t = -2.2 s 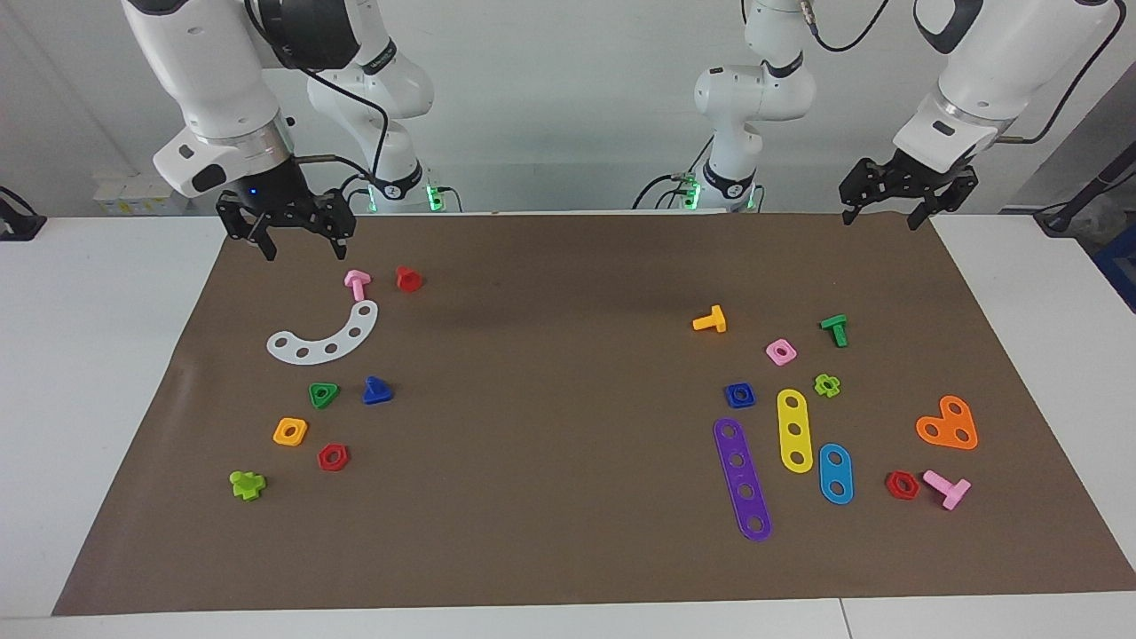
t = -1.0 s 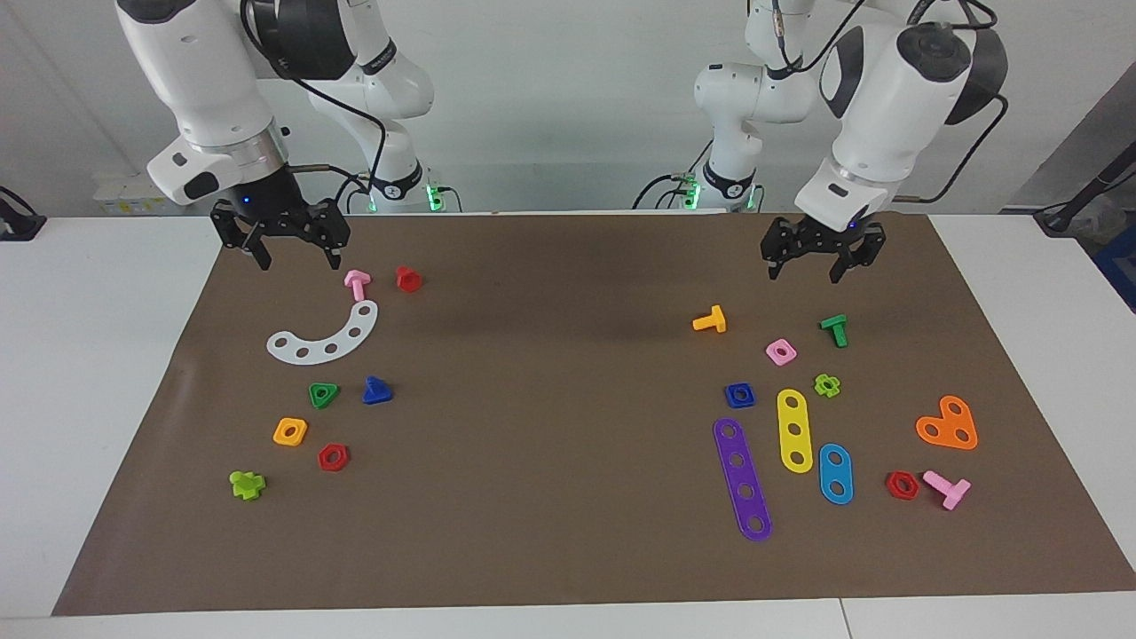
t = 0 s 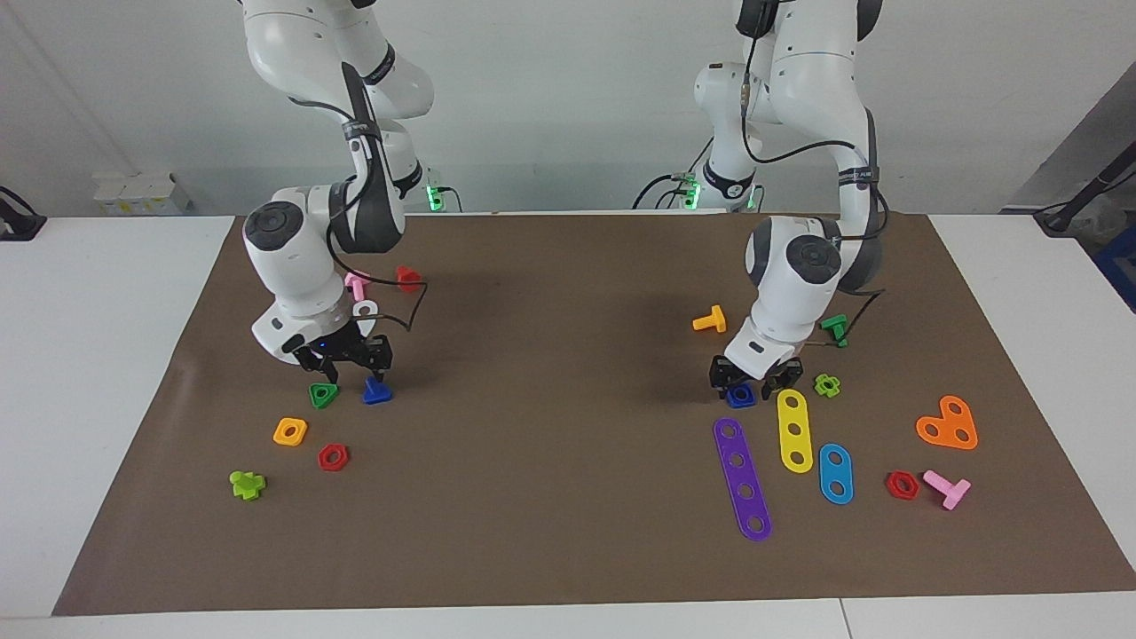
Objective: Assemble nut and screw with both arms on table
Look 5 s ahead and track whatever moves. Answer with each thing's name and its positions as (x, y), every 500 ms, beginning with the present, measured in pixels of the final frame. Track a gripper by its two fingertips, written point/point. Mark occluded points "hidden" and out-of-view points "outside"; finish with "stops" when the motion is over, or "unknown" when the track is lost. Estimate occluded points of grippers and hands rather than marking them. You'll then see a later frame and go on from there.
blue triangle-head screw: (376, 390) (376, 390) (377, 390) (405, 385) (477, 374) (543, 372) (559, 366) stops
blue square nut: (738, 394) (740, 395) (742, 396) (743, 400) (745, 408) (740, 411) (727, 406) (700, 401) (641, 387) (583, 370) (569, 363)
robot's left gripper: (723, 395)/(762, 395) (725, 393)/(760, 393) (730, 394)/(753, 393) (731, 399)/(754, 399) (727, 408)/(752, 408) (729, 404)/(754, 402) (708, 400)/(733, 398) (686, 396)/(711, 393) (622, 383)/(647, 379) (561, 367)/(585, 362) (554, 357)/(576, 352)
robot's right gripper: (335, 379)/(377, 378) (354, 386)/(390, 384) (368, 387)/(379, 386) (396, 380)/(407, 380) (485, 363)/(496, 364) (541, 367)/(550, 368) (552, 361)/(561, 362) (539, 356)/(569, 362) (423, 335)/(477, 342) (304, 310)/(364, 310) (279, 275)/(344, 275)

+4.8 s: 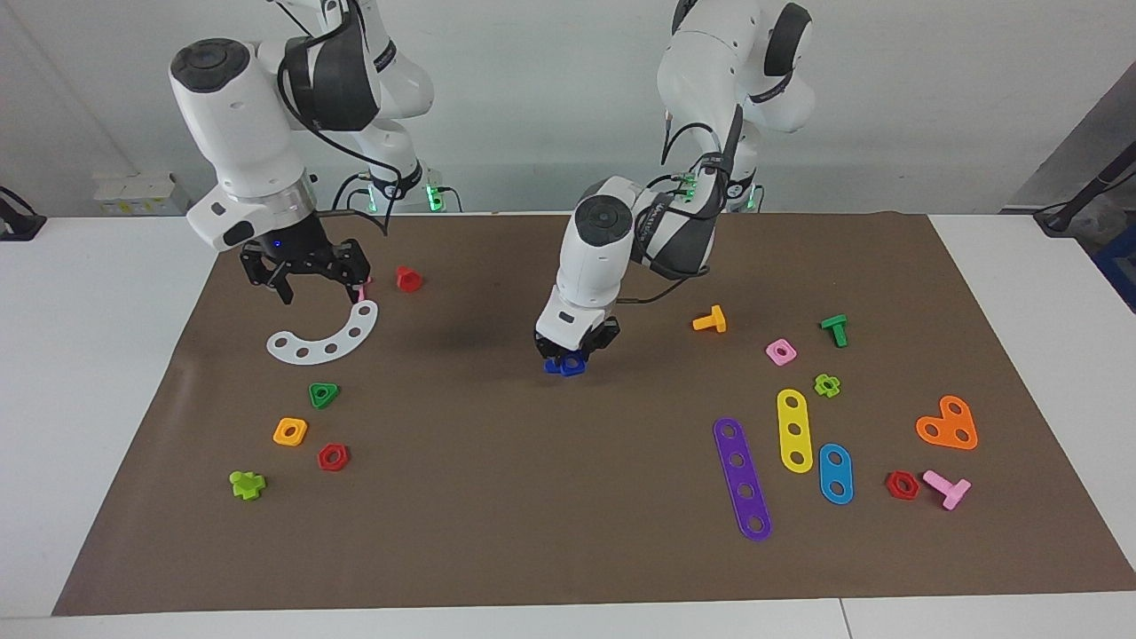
robot's left gripper: (556, 360)/(580, 356) (550, 355)/(573, 350) (546, 353)/(569, 348) (546, 354)/(568, 349) (547, 349)/(569, 345) (545, 346)/(568, 341) (545, 351)/(567, 346) (541, 353)/(572, 346) (560, 353)/(607, 340) (759, 365)/(809, 355) (840, 281)/(898, 276)
robot's right gripper: (285, 289)/(348, 289) (282, 265)/(347, 263) stops

